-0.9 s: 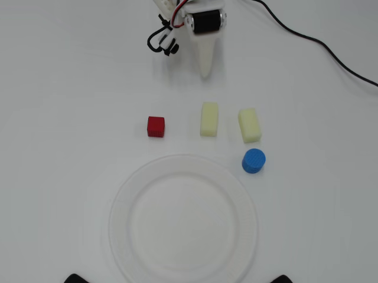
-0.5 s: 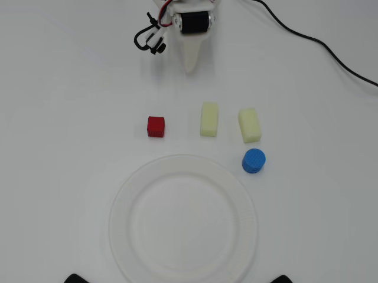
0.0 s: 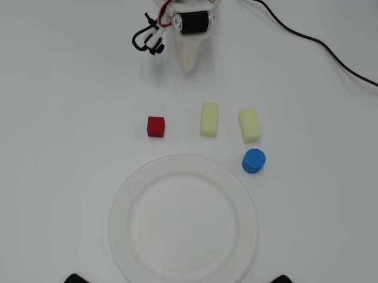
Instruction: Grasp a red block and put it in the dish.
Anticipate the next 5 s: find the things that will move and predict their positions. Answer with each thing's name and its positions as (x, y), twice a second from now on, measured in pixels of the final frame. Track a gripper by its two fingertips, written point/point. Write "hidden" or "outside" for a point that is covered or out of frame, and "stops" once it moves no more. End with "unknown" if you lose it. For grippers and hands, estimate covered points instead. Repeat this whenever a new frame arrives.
red block: (156, 127) (156, 127) (156, 127) (155, 124) (152, 120) (150, 116) (181, 141) (196, 177) (195, 187) (196, 188) (200, 194)
white robot gripper: (186, 73)/(187, 70) (184, 89)/(184, 84) (175, 126)/(175, 109) (165, 142)/(166, 121) (157, 136)/(159, 118) (150, 130)/(153, 115) (184, 155)/(180, 140) (201, 191)/(194, 175) (200, 202)/(193, 186) (209, 174)/(194, 157) (224, 132)/(196, 112)

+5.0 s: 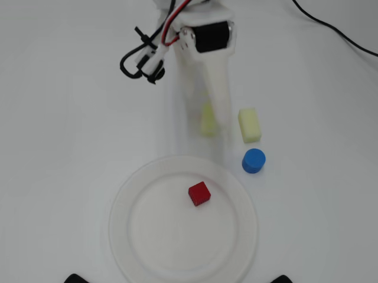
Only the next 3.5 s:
white robot gripper: (224, 132)/(196, 112) (190, 72)/(181, 59) (181, 89)/(181, 68) (180, 79)/(181, 70) (180, 73)/(181, 70) stops

